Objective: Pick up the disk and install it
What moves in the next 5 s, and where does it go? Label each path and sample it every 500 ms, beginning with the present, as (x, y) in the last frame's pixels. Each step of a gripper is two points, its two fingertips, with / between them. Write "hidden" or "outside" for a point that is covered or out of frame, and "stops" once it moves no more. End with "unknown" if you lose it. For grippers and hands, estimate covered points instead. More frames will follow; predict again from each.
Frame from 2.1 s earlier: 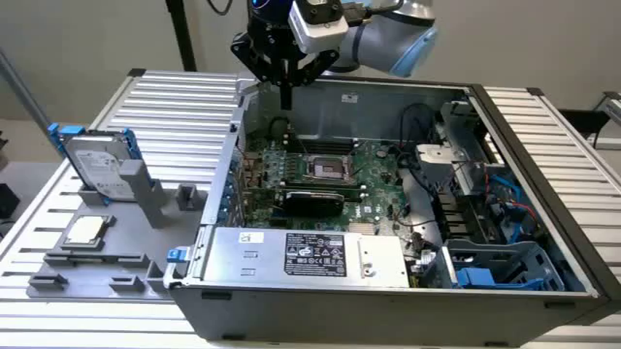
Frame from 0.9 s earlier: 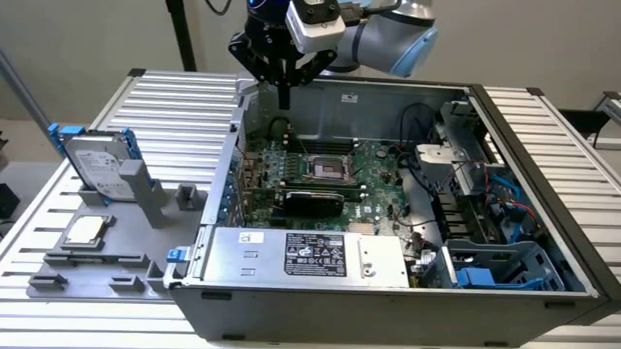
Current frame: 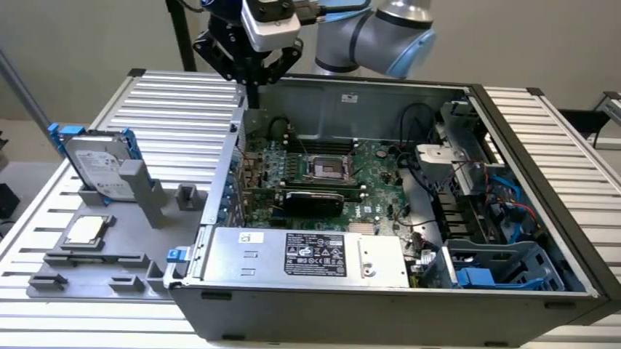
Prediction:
gripper: (256, 107)/(255, 107) (238, 106)/(238, 106) (221, 106)/(221, 106) (204, 106)/(204, 106) (187, 105)/(186, 105) (170, 105)/(170, 105) (153, 104)/(153, 104) (137, 103)/(137, 103) (121, 102)/(121, 102) (106, 101)/(106, 101) (90, 101)/(89, 101)

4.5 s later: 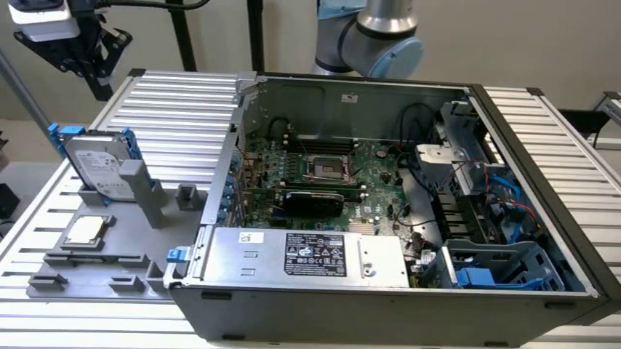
gripper: (106, 101)/(106, 101) (90, 101)/(89, 101) (73, 101)/(72, 101) (57, 102)/(57, 102) (54, 104)/(53, 104) stops

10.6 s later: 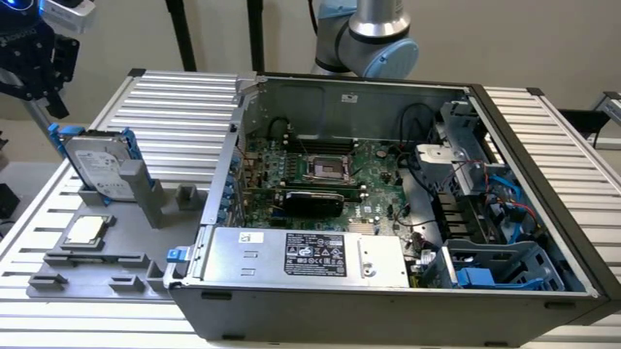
gripper: (61, 118)/(61, 119) (62, 119)/(61, 119) (63, 119)/(63, 119) (64, 119)/(63, 119) (64, 119)/(64, 119) (64, 118)/(64, 119) (67, 116)/(61, 122) (72, 113)/(57, 129) (76, 116)/(59, 134) (79, 120)/(62, 139) (83, 123)/(67, 142)

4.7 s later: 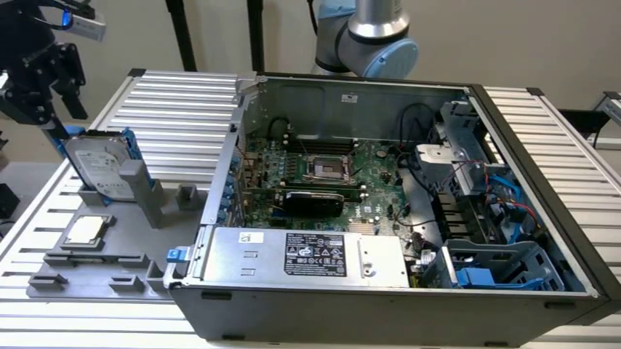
gripper: (81, 122)/(64, 141) (83, 125)/(67, 143) (84, 129)/(68, 148) (86, 134)/(70, 153) (87, 140)/(72, 159) (90, 142)/(75, 162) (90, 144)/(75, 163) (89, 146)/(77, 161) stops

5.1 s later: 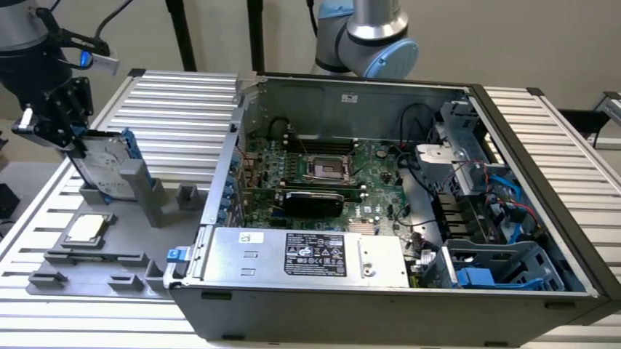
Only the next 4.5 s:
hard disk in blue caddy: (103, 163) (103, 164) (102, 165) (102, 166) (101, 165) (101, 165) (100, 164) (97, 159) (92, 150) (89, 144)
gripper: (88, 149)/(80, 159) (87, 150)/(80, 160) (86, 151)/(79, 162) (86, 151)/(78, 162) (86, 152)/(78, 162) (86, 152)/(78, 162) (85, 151)/(78, 161) (81, 143)/(73, 153) (74, 132)/(65, 142) (67, 120)/(58, 130)

